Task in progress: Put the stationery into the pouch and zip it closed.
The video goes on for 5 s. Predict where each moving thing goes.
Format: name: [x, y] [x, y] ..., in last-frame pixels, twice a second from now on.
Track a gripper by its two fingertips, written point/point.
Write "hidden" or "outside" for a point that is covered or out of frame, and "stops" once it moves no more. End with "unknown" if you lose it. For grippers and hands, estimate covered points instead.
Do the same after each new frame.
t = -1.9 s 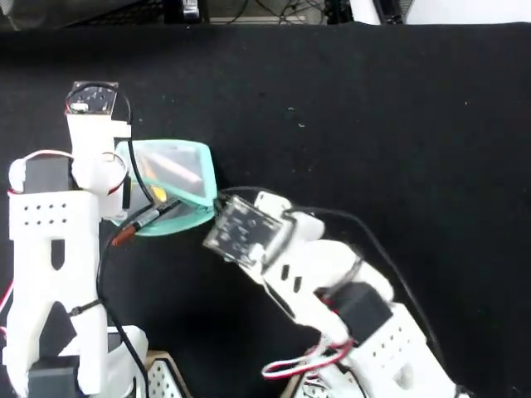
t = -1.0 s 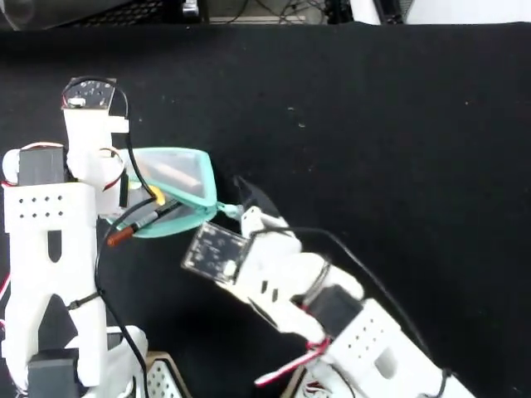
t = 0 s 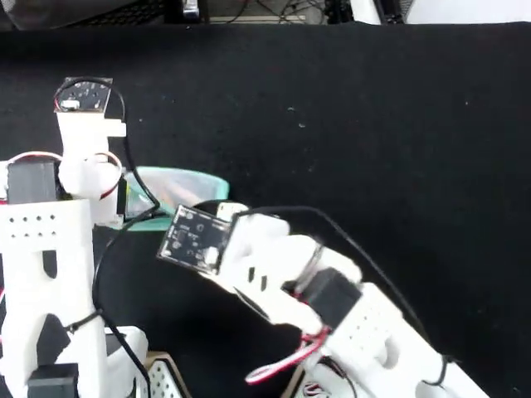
translucent teal zipper pouch: [171, 201] [170, 206] [169, 185] [184, 171] [210, 174] [231, 181] [236, 191] [246, 205] [256, 203] [242, 187] [182, 178]
black marker with red-brown cap: [146, 216] [131, 213] [136, 178] [153, 148] [195, 153] [233, 169] [237, 183] [247, 201] [258, 196] [259, 186] hidden
yellow pen: [161, 195] hidden hidden hidden hidden hidden hidden hidden hidden [264, 220] hidden
white pen: [181, 192] [189, 201] hidden hidden hidden hidden hidden hidden hidden hidden hidden
left gripper: [108, 192]/[130, 187] [80, 193]/[122, 189] [62, 181]/[107, 177] [41, 172]/[88, 164] [51, 172]/[99, 166] [77, 169]/[126, 169] [92, 170]/[141, 172] [123, 169]/[171, 176] [149, 176]/[196, 186] [140, 181]/[186, 190] [99, 181]/[145, 182]
right gripper: [183, 212]/[187, 207] [191, 212]/[195, 206] [199, 189]/[204, 182] [204, 174]/[210, 166] [218, 170]/[227, 160] [239, 183]/[250, 173] [246, 205]/[257, 194] [257, 226]/[270, 212] [270, 240]/[295, 212] [264, 221]/[282, 207] [210, 206]/[217, 196]

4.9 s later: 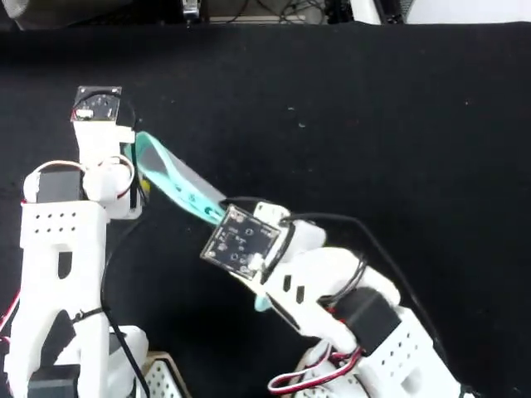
translucent teal zipper pouch: [184, 182] [172, 161] [181, 185] [201, 193] [221, 201] [247, 185] [216, 203] [260, 226] [264, 239] [256, 240] [234, 228]
black marker with red-brown cap: hidden hidden [181, 182] [200, 190] [218, 197] [248, 177] [222, 211] [264, 229] [264, 238] [264, 244] hidden
yellow pen: hidden hidden hidden hidden hidden [236, 191] [217, 211] [259, 226] [256, 237] [254, 245] hidden
white pen: hidden hidden hidden hidden hidden [248, 209] hidden [272, 241] [278, 252] [282, 259] hidden
left gripper: [101, 181]/[148, 182] [88, 182]/[135, 182] [88, 182]/[135, 182] [89, 182]/[136, 182] [90, 182]/[137, 182] [90, 182]/[138, 182] [115, 190]/[162, 195] [135, 193]/[181, 202] [135, 193]/[181, 202] [123, 187]/[170, 194] [100, 170]/[153, 177]
right gripper: [214, 210]/[220, 201] [193, 192]/[203, 176] [211, 226]/[222, 205] [224, 221]/[238, 203] [237, 216]/[254, 202] [257, 197]/[272, 185] [233, 234]/[249, 207] [266, 258]/[286, 229] [275, 270]/[292, 240] [269, 269]/[282, 243] [245, 253]/[253, 237]

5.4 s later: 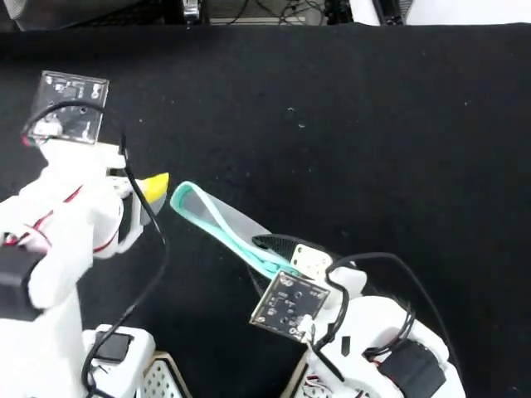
translucent teal zipper pouch: [233, 232] [234, 235] [231, 232] [201, 221] [183, 214] [183, 213] [181, 211] [182, 207] [183, 201] [184, 198] [190, 207]
black marker with red-brown cap: hidden hidden hidden [179, 221] [184, 211] [184, 211] [185, 211] [181, 210] [187, 208] [197, 212] hidden
yellow pen: hidden hidden hidden [154, 216] [155, 212] [155, 212] [155, 211] hidden hidden [193, 228] hidden
white pen: hidden hidden hidden [181, 215] [179, 217] [179, 217] [179, 216] hidden hidden [211, 233] hidden
left gripper: [109, 159]/[168, 173] [150, 183]/[183, 196] [173, 201]/[186, 209] [153, 207]/[158, 212] [140, 205]/[145, 209] [140, 205]/[145, 209] [140, 205]/[145, 209] [116, 172]/[150, 173] [94, 173]/[147, 176] [102, 197]/[154, 208] [105, 178]/[156, 184]
right gripper: [246, 255]/[252, 239] [246, 257]/[252, 240] [241, 250]/[246, 232] [245, 245]/[254, 224] [236, 273]/[248, 236] [233, 245]/[245, 221] [250, 237]/[256, 225] [246, 224]/[255, 207] [237, 200]/[248, 180] [207, 180]/[217, 158] [178, 207]/[181, 183]

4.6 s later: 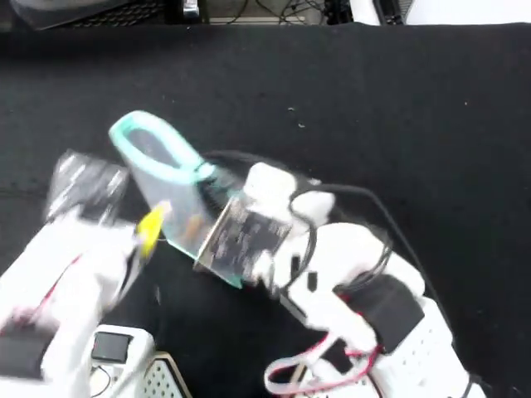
translucent teal zipper pouch: [184, 199] [191, 209] [181, 203] [175, 199] [162, 188] [170, 197] [181, 207] [175, 206] [172, 206] [161, 202] [161, 203]
left gripper: [111, 192]/[163, 206] [103, 175]/[154, 178] [78, 204]/[133, 209] [121, 230]/[170, 247] [137, 207]/[183, 231] [131, 214]/[180, 235] [130, 230]/[183, 250] [136, 215]/[184, 238] [135, 203]/[180, 227] [139, 203]/[150, 209] [141, 204]/[152, 208]
right gripper: [197, 182]/[207, 159] [173, 214]/[174, 189] [168, 216]/[169, 193] [167, 214]/[169, 192] [166, 210]/[170, 191] [165, 210]/[170, 191] [165, 212]/[169, 192] [165, 212]/[168, 193] [165, 212]/[168, 193] [163, 213]/[166, 194] [156, 207]/[161, 189]

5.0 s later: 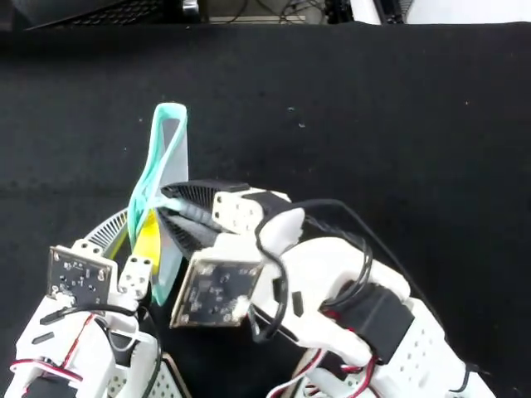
translucent teal zipper pouch: [161, 203] [160, 204] [163, 203] [165, 201] [167, 198] [158, 194] [133, 187] [149, 185] [171, 193] [192, 221] [192, 221]
left gripper: [141, 204]/[152, 208] [140, 203]/[150, 206] [142, 200]/[151, 203] [143, 198]/[153, 201] [144, 197]/[154, 200] [135, 186]/[145, 189] [110, 161]/[118, 163] [172, 152]/[180, 155] [202, 137]/[220, 141] [108, 114]/[155, 120] [80, 206]/[106, 204]
right gripper: [156, 207]/[161, 189] [154, 172]/[161, 150] [166, 135]/[174, 114] [179, 110]/[188, 91] [194, 93]/[202, 77] [218, 94]/[240, 74] [255, 121]/[314, 87] [309, 153]/[345, 135] [339, 186]/[347, 183] [332, 214]/[338, 210] [315, 242]/[321, 238]

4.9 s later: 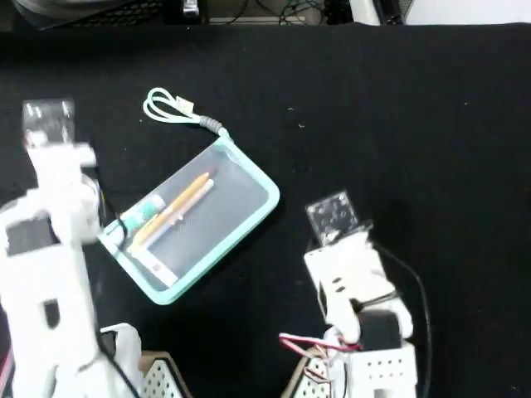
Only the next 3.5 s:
left gripper: [73, 199]/[103, 196] [107, 236]/[120, 236] [108, 246]/[116, 247] stops
right gripper: [314, 240]/[320, 236] [318, 250]/[325, 247] [333, 248]/[339, 245] stops

